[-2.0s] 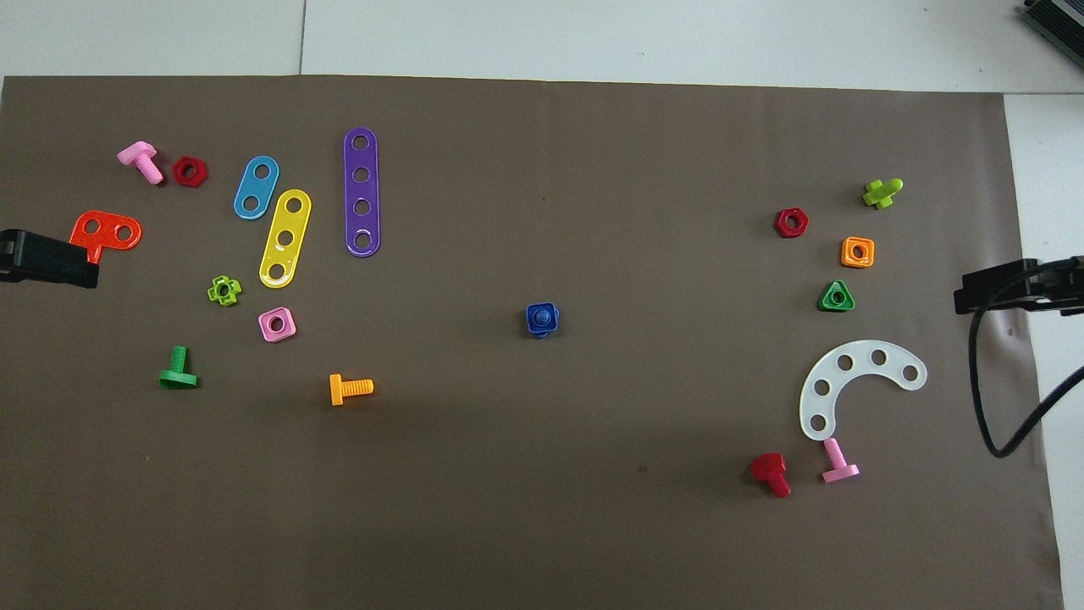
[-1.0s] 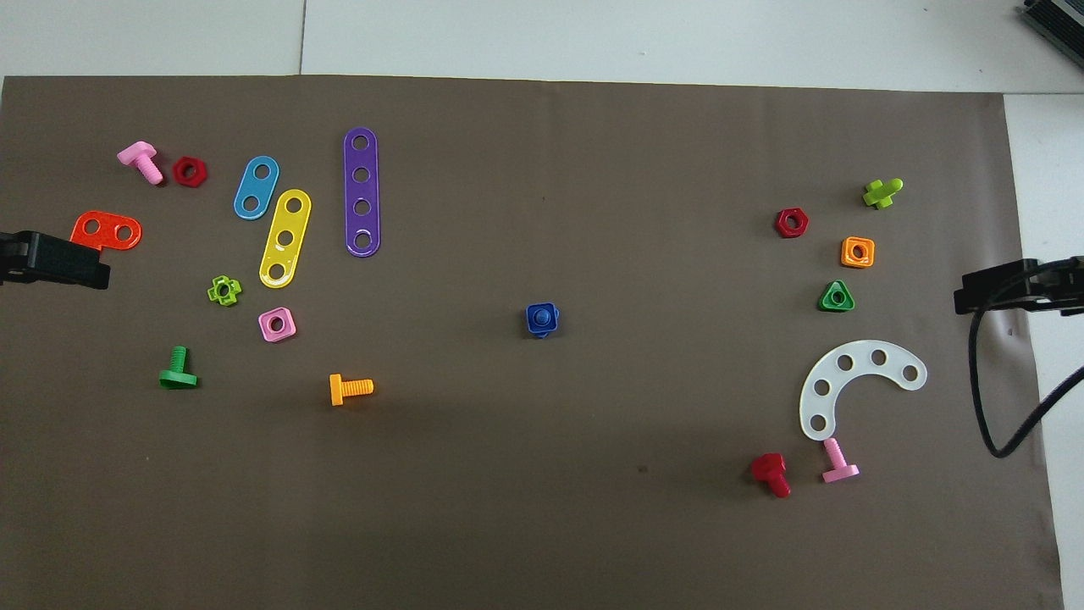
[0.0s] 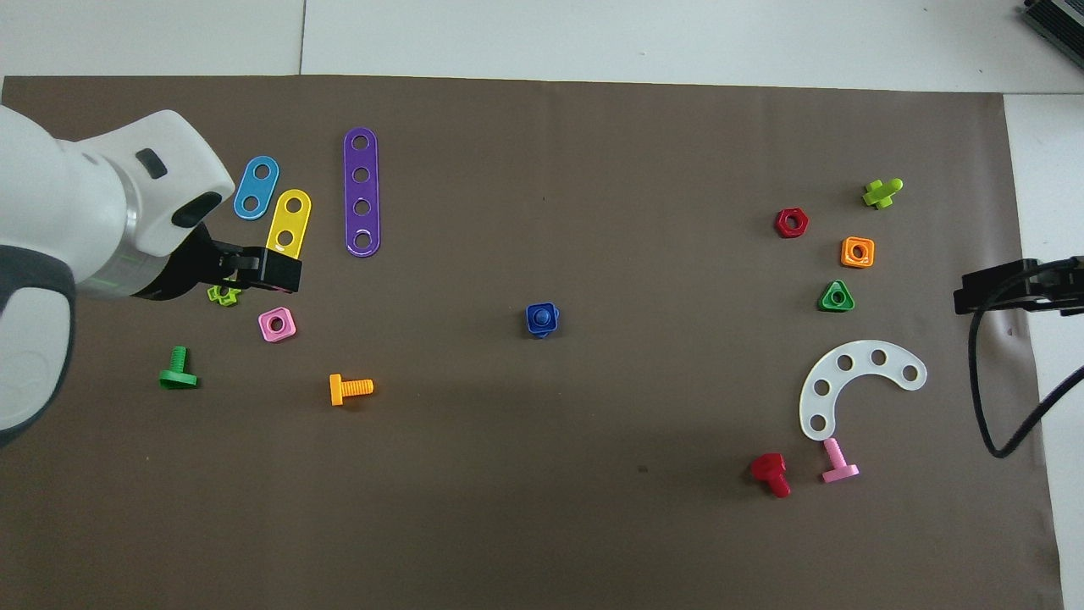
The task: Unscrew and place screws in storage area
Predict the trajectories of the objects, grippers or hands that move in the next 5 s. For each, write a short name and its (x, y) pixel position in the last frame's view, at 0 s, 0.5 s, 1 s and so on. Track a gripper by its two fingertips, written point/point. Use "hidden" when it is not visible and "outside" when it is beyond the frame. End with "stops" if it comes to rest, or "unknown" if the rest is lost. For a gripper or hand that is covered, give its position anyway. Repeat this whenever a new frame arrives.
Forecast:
robot's left gripper: (296, 282)/(208, 273) (422, 283)/(342, 281) (507, 280)/(436, 281) (555, 296)/(492, 298) (566, 302)/(510, 306) (563, 314)/(510, 318) (557, 315)/(514, 319) (556, 307)/(519, 311) (552, 304)/(523, 307) (550, 300)/(520, 303) (511, 282)/(480, 287)

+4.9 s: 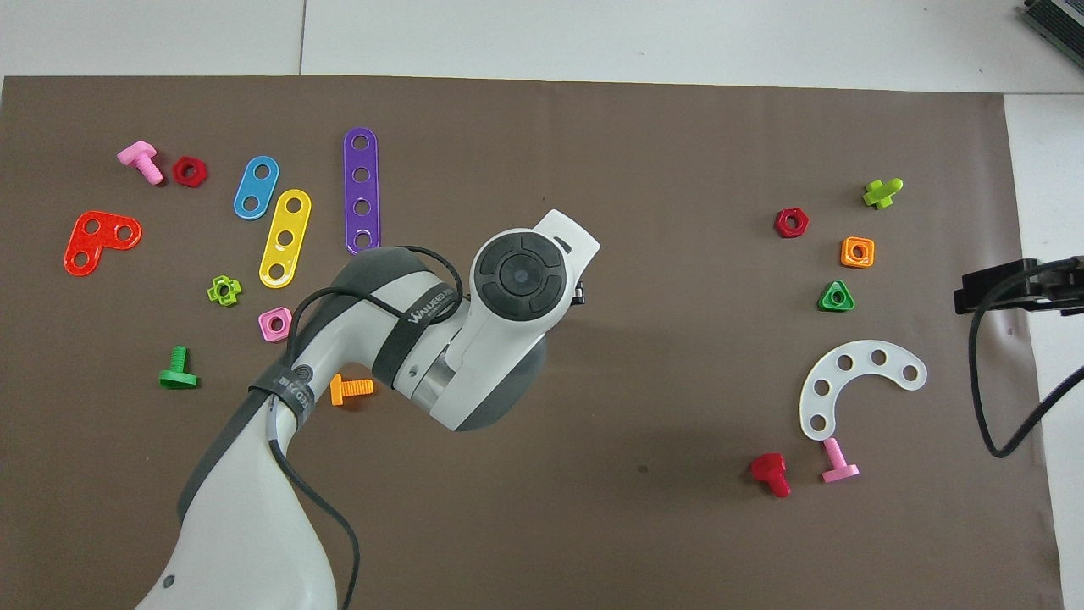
blue square nut: hidden (417, 280) (344, 289) (344, 298) stops
robot's left gripper: (522, 285)/(490, 290) (433, 266)/(403, 268) (358, 274)/(329, 273) (354, 290)/(326, 288) (356, 280)/(295, 276) (258, 265)/(183, 256) (134, 245)/(39, 236) (115, 265)/(14, 255) (116, 295)/(15, 286) stops
robot's right gripper: (1063, 303)/(964, 301) (1063, 303)/(964, 301) (1070, 303)/(970, 302) (892, 268)/(801, 271) (673, 277)/(596, 274) (589, 286)/(522, 285) (564, 306)/(505, 308) (553, 320)/(506, 323) (549, 318)/(517, 321) (550, 319)/(517, 322) (543, 320)/(530, 321)

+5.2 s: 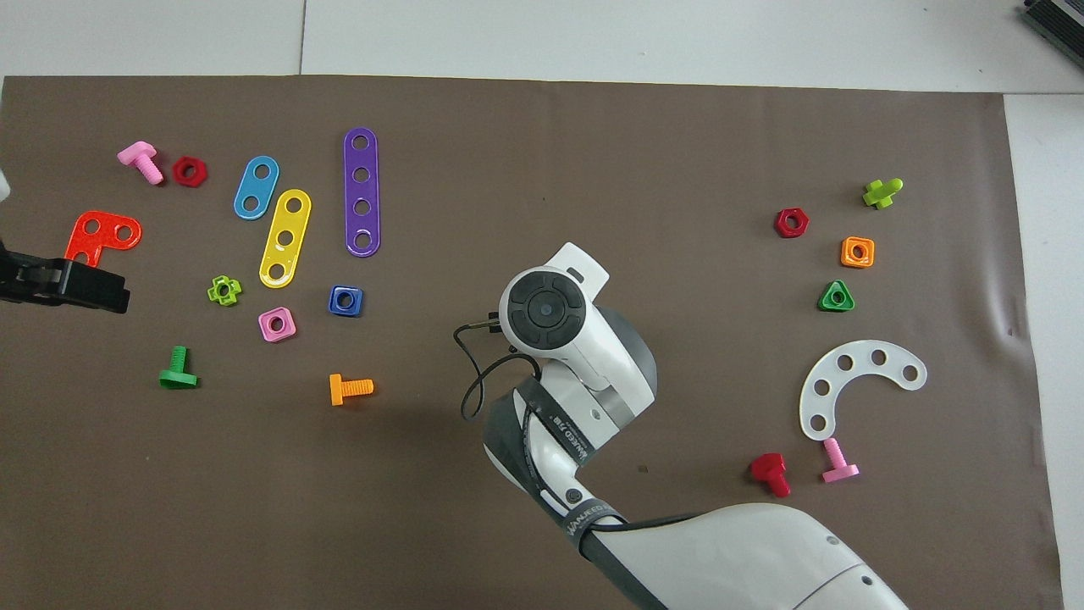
blue triangular-head screw: hidden hidden hidden (782, 259) (794, 282) (788, 300) stops
robot's right gripper: (545, 317)/(533, 318) (580, 288)/(568, 288) (722, 238)/(709, 238) (810, 256)/(797, 257) (799, 286)/(787, 287) (796, 296)/(784, 297) (810, 294)/(772, 298) (870, 248)/(804, 248) (1025, 276)/(942, 266) outside/(1003, 292) (1071, 301)/(973, 296)

